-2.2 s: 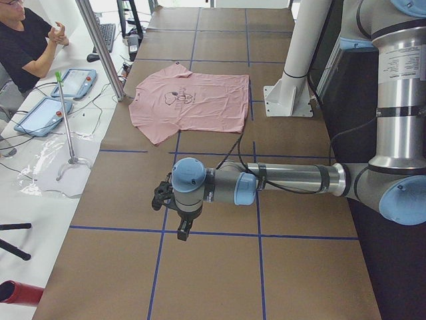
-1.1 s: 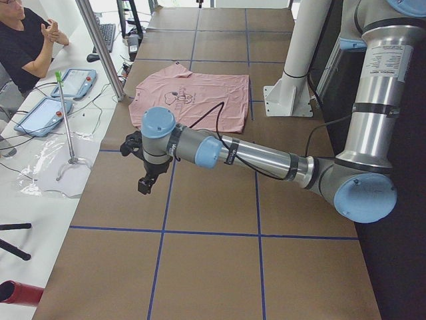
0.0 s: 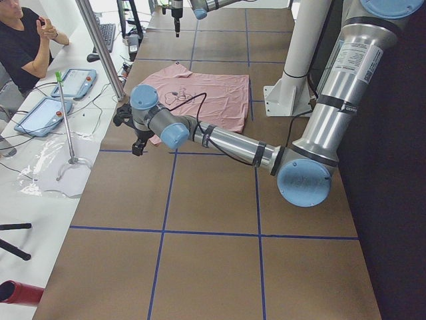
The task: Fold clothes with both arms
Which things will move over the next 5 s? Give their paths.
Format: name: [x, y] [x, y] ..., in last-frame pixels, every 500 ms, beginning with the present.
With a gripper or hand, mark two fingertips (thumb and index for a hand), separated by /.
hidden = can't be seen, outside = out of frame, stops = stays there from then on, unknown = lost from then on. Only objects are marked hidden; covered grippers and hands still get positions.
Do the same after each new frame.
hand on the left: [38, 21]/[40, 17] [33, 21]/[39, 18] [31, 20]/[40, 18] [36, 19]/[44, 19] [40, 19]/[50, 22] [43, 19]/[56, 25] stops
robot's left gripper: [140, 153]/[151, 136] [139, 145]/[149, 128] [138, 144]/[148, 128] [138, 144]/[148, 127] stops
robot's right gripper: [178, 38]/[177, 33] [176, 53]/[178, 47] [175, 63]/[177, 56] [175, 65]/[177, 59] [176, 67]/[178, 60] [177, 67]/[178, 63] [176, 66]/[177, 66] [174, 65]/[174, 64] [169, 74]/[169, 74] [166, 83]/[166, 81] [170, 85]/[170, 79]

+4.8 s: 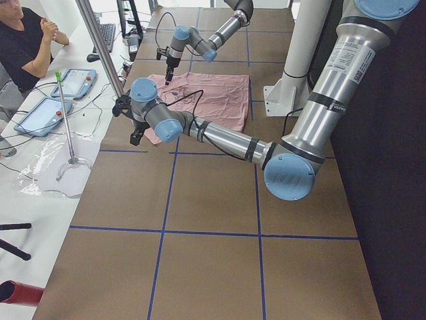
robot's left gripper: [137, 143]/[148, 126] [146, 136]/[152, 121] [157, 139]/[159, 126] [158, 146]/[158, 134] [157, 148]/[158, 137] [156, 148]/[157, 138] [155, 143]/[155, 143] [156, 123]/[156, 123] [154, 100]/[154, 100] [160, 101]/[159, 99] [165, 101]/[164, 89]
robot's right gripper: [167, 85]/[167, 81] [176, 80]/[178, 72] [180, 56]/[184, 49] [179, 48]/[183, 41] [180, 47]/[184, 41] [180, 47]/[184, 41] stops

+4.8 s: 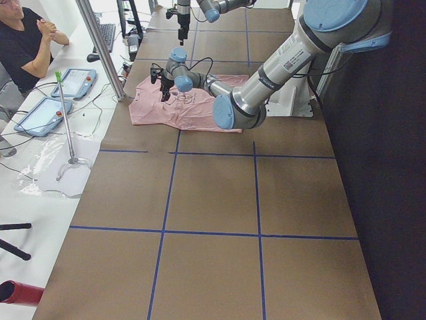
hand on the left: [38, 21]/[51, 25] [39, 21]/[53, 25] [39, 21]/[54, 26] [38, 21]/[52, 26] [38, 20]/[52, 25] [40, 20]/[55, 20] [43, 19]/[60, 12] [42, 19]/[57, 13] [42, 19]/[54, 15] [42, 19]/[65, 14] [53, 23]/[68, 18]
hand on the right: [45, 20]/[39, 23] [46, 22]/[41, 25] [47, 23]/[42, 26] [47, 23]/[42, 26] [48, 23]/[42, 26] [52, 21]/[52, 23] [58, 18]/[67, 18] [57, 18]/[65, 16] [56, 19]/[62, 15] [56, 20]/[66, 19] [58, 25]/[67, 26]
robot's left gripper: [163, 101]/[162, 93] [174, 103]/[173, 90] [188, 107]/[189, 93] [193, 108]/[194, 95] [193, 109]/[194, 95] [193, 110]/[194, 96] [193, 110]/[194, 96] [193, 110]/[194, 96] [193, 110]/[194, 96] [204, 116]/[202, 102] [232, 127]/[227, 114]
robot's right gripper: [183, 46]/[186, 41] [191, 48]/[194, 42] [210, 55]/[213, 49] [228, 66]/[230, 60] [240, 76]/[241, 69] [244, 80]/[244, 72] [244, 80]/[245, 72] [245, 80]/[245, 75] [245, 77]/[245, 77] [242, 75]/[242, 75] [241, 73]/[241, 73]

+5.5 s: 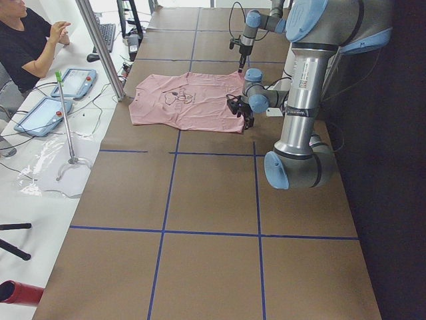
pink printed T-shirt: [189, 101] [189, 101] [189, 101] [189, 101] [190, 102] [197, 102] [203, 102] [205, 102] [200, 103] [190, 105] [185, 105]
hand on the left: [64, 27]/[70, 23] [57, 24]/[65, 23] [49, 21]/[59, 22] [43, 19]/[55, 21] [40, 22]/[52, 19] [39, 23]/[50, 20] [37, 24]/[48, 20] [34, 25]/[49, 21] [33, 25]/[52, 22] [36, 18]/[57, 21] [35, 17]/[53, 19]
hand on the right: [61, 31]/[67, 32] [58, 28]/[64, 29] [55, 26]/[61, 26] [52, 24]/[58, 22] [50, 23]/[56, 20] [48, 24]/[47, 26] [46, 26]/[38, 31] [44, 25]/[34, 30] [44, 23]/[38, 22] [46, 24]/[40, 23] [47, 23]/[54, 21]
robot's left gripper: [245, 129]/[239, 118] [246, 132]/[240, 121] [246, 134]/[240, 124] [245, 134]/[240, 126] [241, 130]/[241, 130] [243, 124]/[243, 124] [257, 113]/[257, 113] [263, 107]/[263, 107] [242, 106]/[242, 105] [211, 108]/[211, 107] [182, 117]/[182, 117]
robot's right gripper: [240, 73]/[240, 73] [240, 73]/[240, 73] [240, 73]/[240, 73] [240, 73]/[240, 73] [239, 73]/[239, 72] [240, 69]/[240, 69] [248, 62]/[248, 62] [255, 57]/[255, 57] [233, 56]/[233, 55] [204, 54]/[204, 54] [182, 59]/[182, 59]

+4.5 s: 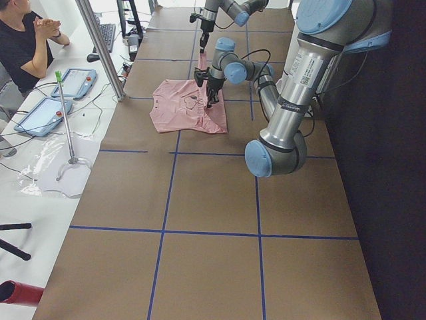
hand on the left: [37, 18]/[57, 21] [35, 17]/[52, 19] [34, 16]/[50, 19] [34, 16]/[47, 19] [34, 17]/[47, 21] [35, 18]/[48, 26] [36, 20]/[50, 28] [38, 21]/[50, 29] [38, 22]/[50, 27] [37, 21]/[48, 23] [36, 19]/[46, 20]
hand on the right: [47, 24]/[41, 23] [47, 23]/[55, 21] [45, 22]/[49, 21] [43, 21]/[41, 22] [42, 21]/[36, 22] [41, 22]/[35, 23] [41, 22]/[34, 25] [42, 23]/[35, 26] [42, 23]/[36, 30] stops
robot's left gripper: [209, 108]/[209, 107] [180, 118]/[180, 118] [166, 126]/[166, 126] [165, 127]/[165, 127] [164, 127]/[164, 127] [165, 130]/[164, 125] [166, 127]/[163, 115] [169, 115]/[165, 102] [170, 112]/[166, 99] stops
robot's right gripper: [202, 54]/[202, 54] [181, 60]/[181, 60] [169, 68]/[169, 67] [164, 71]/[164, 71] [163, 72]/[163, 72] [166, 73]/[168, 72] [173, 71]/[177, 67] [195, 74]/[199, 69] [204, 80]/[208, 74] [206, 80]/[208, 77] [208, 76]/[208, 76]

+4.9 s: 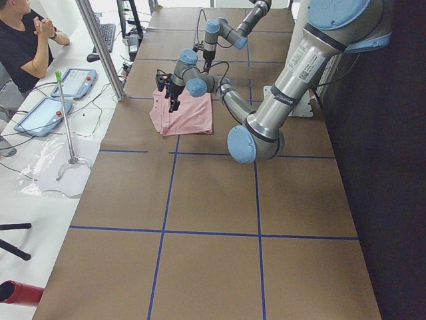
pink printed T-shirt: [183, 106] [202, 94] [217, 86] stops
hand on the left: [36, 19]/[46, 20] [35, 22]/[48, 20] [34, 25]/[50, 20] [34, 26]/[50, 20] [35, 27]/[50, 20] stops
hand on the right: [43, 23]/[35, 32] [43, 22]/[36, 26] stops
robot's left gripper: [170, 112]/[167, 99] [173, 110]/[169, 97] [180, 106]/[177, 93] [205, 106]/[200, 94] [227, 113]/[220, 103] [230, 117]/[223, 108] [228, 113]/[225, 109] [227, 109]/[227, 109] [228, 115]/[225, 111] [230, 118]/[223, 109] [227, 114]/[226, 113]
robot's right gripper: [207, 77]/[207, 77] [226, 68]/[226, 68] [258, 66]/[258, 66] [257, 67]/[257, 63] [242, 62]/[244, 57] stops

